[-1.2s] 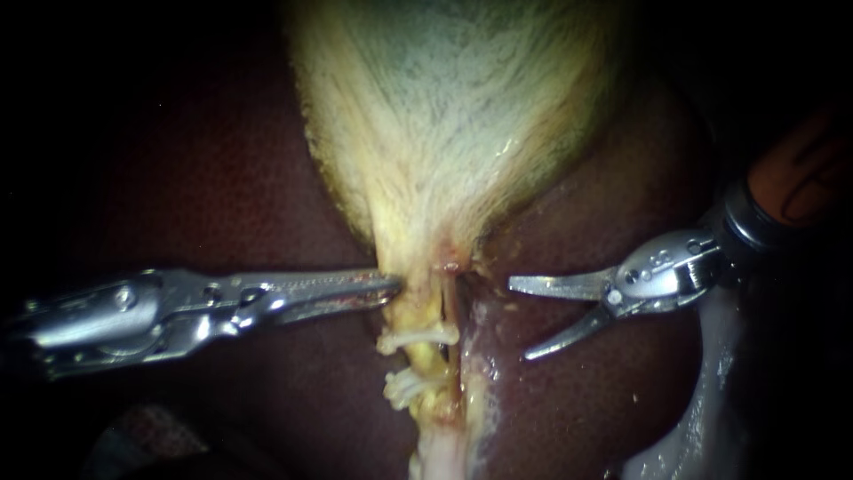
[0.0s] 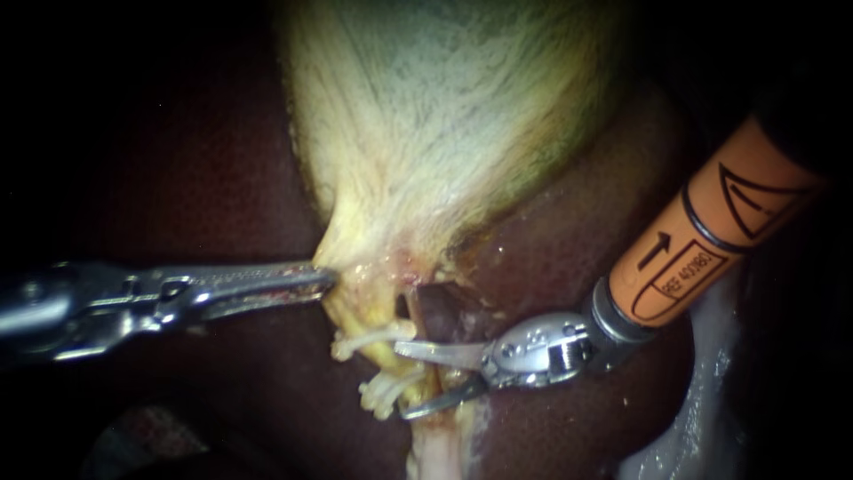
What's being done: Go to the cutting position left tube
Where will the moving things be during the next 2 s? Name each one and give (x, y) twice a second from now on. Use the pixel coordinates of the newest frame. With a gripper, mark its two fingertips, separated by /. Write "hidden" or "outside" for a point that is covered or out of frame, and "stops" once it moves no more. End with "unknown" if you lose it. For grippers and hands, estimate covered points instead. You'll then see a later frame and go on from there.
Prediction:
yellowish tube with white clips: (376, 344) (372, 353) stops
left gripper: (336, 275)/(333, 284) (332, 290)/(329, 300) (336, 299)/(332, 308) (344, 292)/(341, 301) (348, 285)/(346, 295)
right gripper: (396, 347)/(403, 416) (388, 341)/(398, 410) (360, 359)/(365, 425) (332, 371)/(340, 434) (319, 375)/(332, 438)

